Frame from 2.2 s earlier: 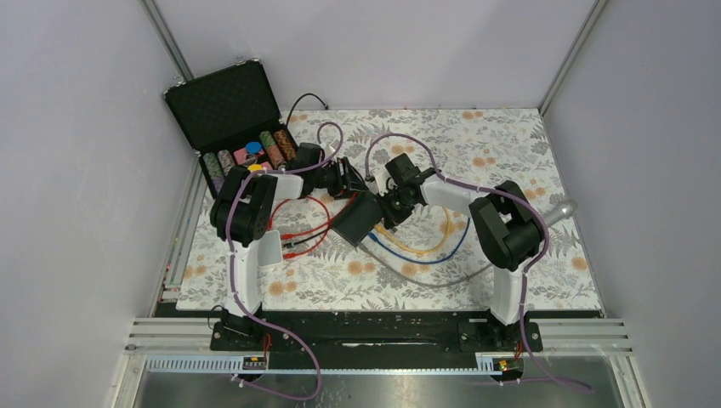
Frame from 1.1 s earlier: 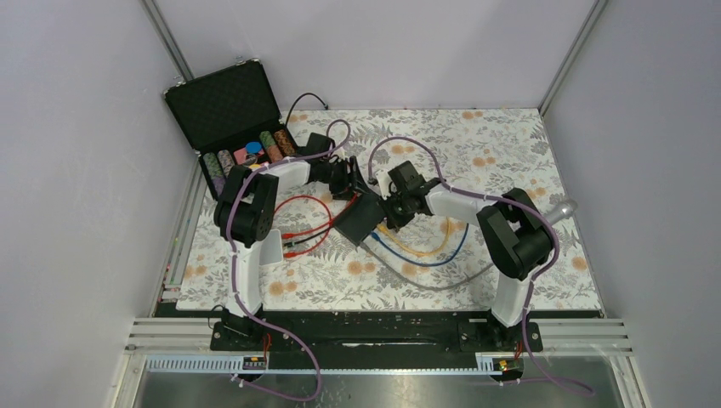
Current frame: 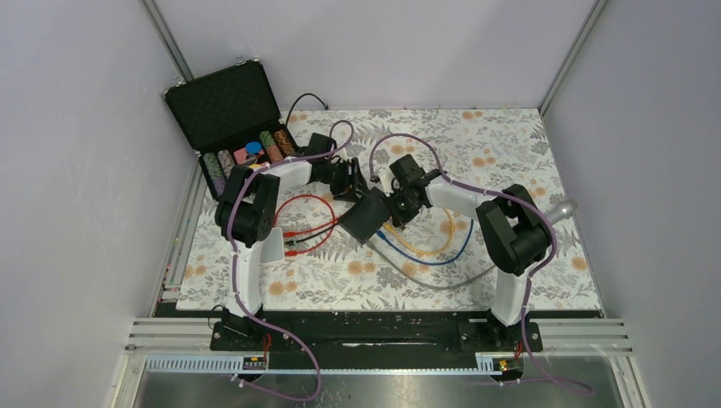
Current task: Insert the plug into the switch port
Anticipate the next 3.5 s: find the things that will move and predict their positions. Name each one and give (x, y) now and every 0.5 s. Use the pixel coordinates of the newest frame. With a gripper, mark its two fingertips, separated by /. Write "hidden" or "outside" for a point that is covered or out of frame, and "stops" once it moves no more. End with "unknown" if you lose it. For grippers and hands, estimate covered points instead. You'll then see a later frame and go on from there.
robot's left gripper: (360, 200)/(371, 196) (365, 200)/(375, 197) (368, 199)/(378, 198) (357, 200)/(369, 197) (353, 200)/(366, 195) (352, 183)/(367, 178) (320, 156)/(343, 163) (297, 215)/(319, 226)
robot's right gripper: (397, 223)/(397, 223) (398, 224)/(398, 224) (399, 224)/(399, 224) (392, 217)/(397, 213) (388, 214)/(398, 205) (394, 198)/(414, 182) (444, 209)/(475, 203) (477, 241)/(509, 245)

